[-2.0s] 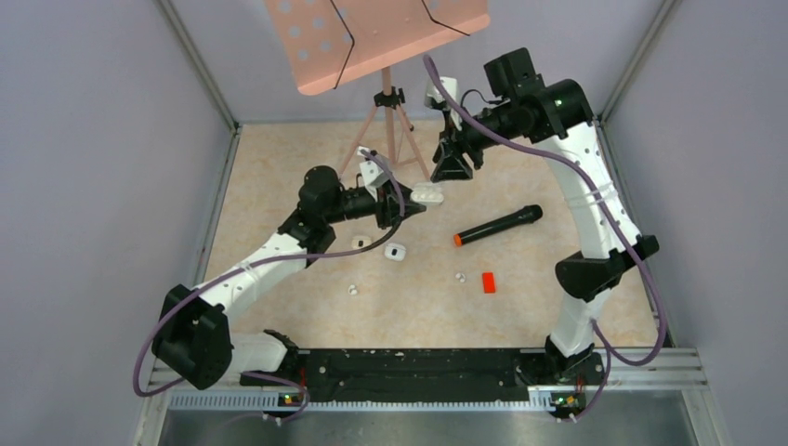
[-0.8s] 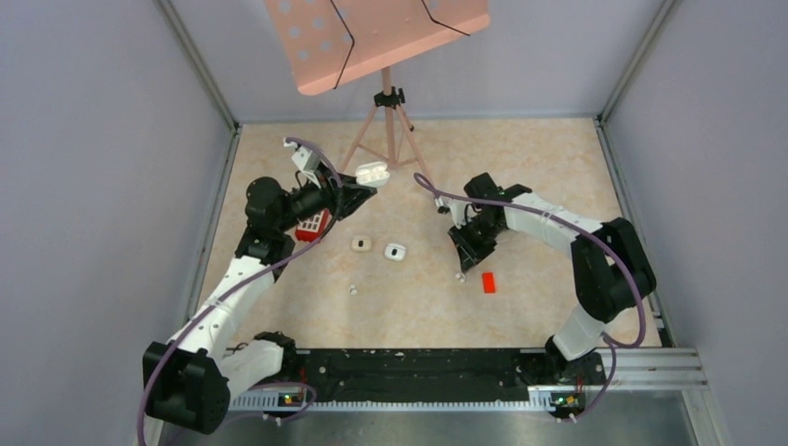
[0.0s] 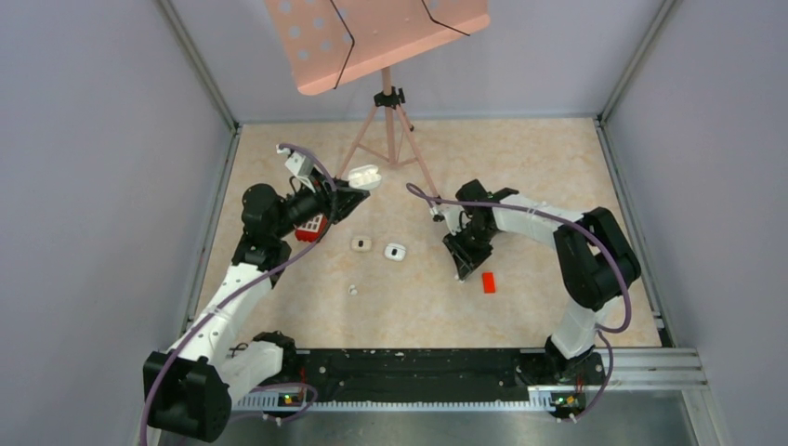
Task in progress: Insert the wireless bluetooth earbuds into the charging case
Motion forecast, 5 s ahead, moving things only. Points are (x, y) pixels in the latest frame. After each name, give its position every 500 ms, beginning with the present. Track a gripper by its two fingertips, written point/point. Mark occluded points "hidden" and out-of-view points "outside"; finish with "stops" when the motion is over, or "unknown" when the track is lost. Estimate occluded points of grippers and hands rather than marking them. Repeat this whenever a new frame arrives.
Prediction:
white charging case: (364, 177) (364, 182) (369, 188) (385, 199) (385, 200) (382, 200) (379, 198) (378, 197) stops
white earbud: (461, 276) (459, 277) (452, 238) hidden hidden hidden hidden hidden hidden hidden hidden
robot's left gripper: (362, 186)/(368, 190) (362, 190)/(367, 194) (364, 195)/(369, 200) (382, 208)/(385, 215) (383, 205)/(387, 212) (384, 205)/(387, 211) (384, 204)/(387, 210) (383, 203)/(387, 208) stops
robot's right gripper: (462, 277)/(468, 272) (461, 277)/(462, 275) (458, 247)/(459, 247) (424, 182)/(424, 181) (405, 188)/(405, 187) (398, 194)/(398, 193) stops

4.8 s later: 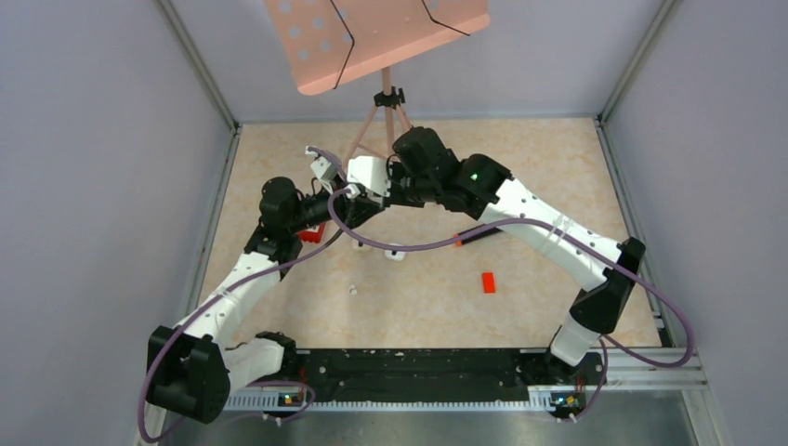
white charging case: (374, 195) (372, 193) (373, 192) (372, 190) (338, 187) (305, 184) (295, 184) stops
robot's left gripper: (380, 199)/(384, 205) (379, 198)/(384, 203) (379, 198)/(383, 203) (367, 196)/(372, 201) (320, 192)/(328, 195) (298, 196)/(305, 196) stops
robot's right gripper: (395, 189)/(395, 188) (391, 191)/(391, 188) (394, 196)/(397, 180) (405, 214)/(408, 198) (368, 274)/(367, 269) (348, 304)/(347, 302) (338, 293)/(338, 291) (348, 298)/(348, 296) (351, 296)/(352, 293) (351, 292)/(353, 289) (357, 278)/(359, 275)

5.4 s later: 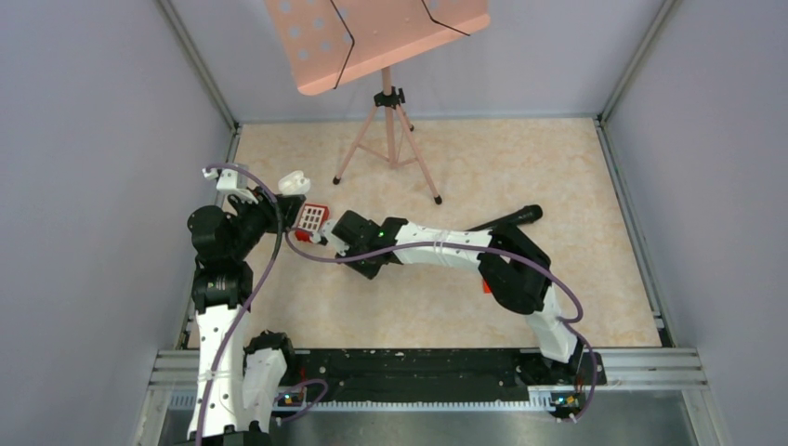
white charging case: (294, 184) (295, 184) (296, 184) (297, 184) (297, 184) (297, 184) (297, 183) (300, 185) (311, 192) (310, 194) (304, 193)
robot's left gripper: (294, 195)/(302, 195) (295, 196)/(302, 196) (297, 196)/(304, 196) (297, 196)/(304, 196) (297, 196)/(304, 196) (297, 196)/(304, 196) (296, 195)/(304, 195) (301, 195)/(308, 196) (310, 205)/(317, 209) (309, 205)/(316, 209) (302, 205)/(309, 208)

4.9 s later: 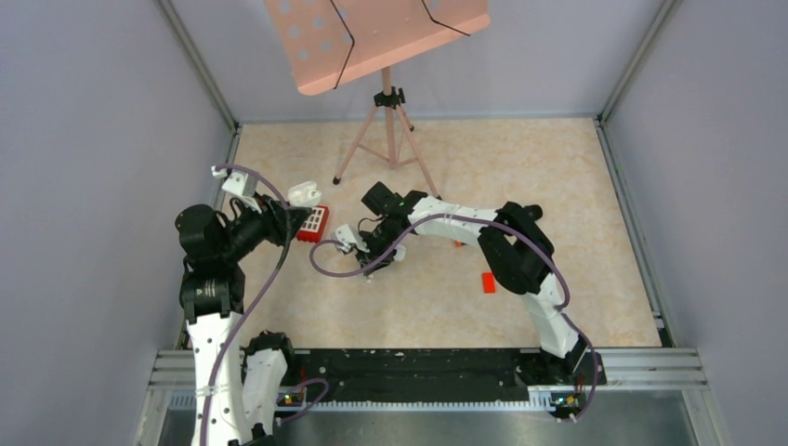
white charging case: (304, 193) (302, 193) (300, 193) (310, 189) (320, 184) (349, 185) (385, 192) stops
white earbud: (368, 277) (369, 278) (369, 280) (375, 255) (382, 226) (384, 197) (377, 178) (379, 185) (379, 187) hidden hidden
robot's left gripper: (302, 205)/(310, 208) (300, 205)/(308, 207) (299, 204)/(307, 207) (299, 205)/(306, 208) (308, 200)/(315, 203) (363, 195)/(366, 201) (384, 196)/(387, 203) (383, 191)/(386, 199) (383, 192)/(385, 201) stops
robot's right gripper: (365, 274)/(363, 270) (367, 276)/(364, 271) (369, 277)/(365, 271) (373, 279)/(372, 277) (380, 258)/(379, 257) (388, 173)/(389, 171) (381, 175)/(382, 174) (382, 185)/(382, 184) (382, 185)/(382, 184) (380, 190)/(381, 188) (385, 196)/(389, 166)

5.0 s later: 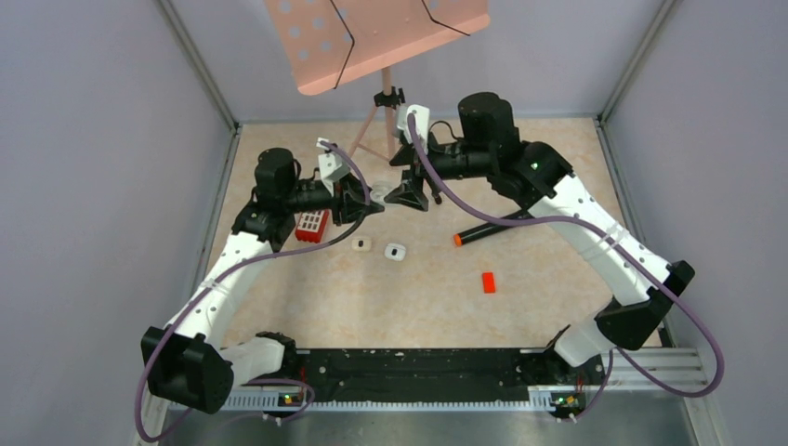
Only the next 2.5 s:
white charging case: (383, 192) (382, 190) (382, 243) (382, 273) (383, 280) (383, 280)
robot's left gripper: (382, 197)/(384, 206) (381, 187)/(384, 195) (374, 247)/(377, 252) (374, 283)/(377, 287) (362, 272)/(379, 283) (300, 200)/(334, 209)
robot's right gripper: (385, 198)/(390, 164) (384, 213)/(390, 178) (466, 207)/(491, 178) (457, 239)/(471, 212) (456, 239)/(469, 212) (483, 156)/(519, 142)

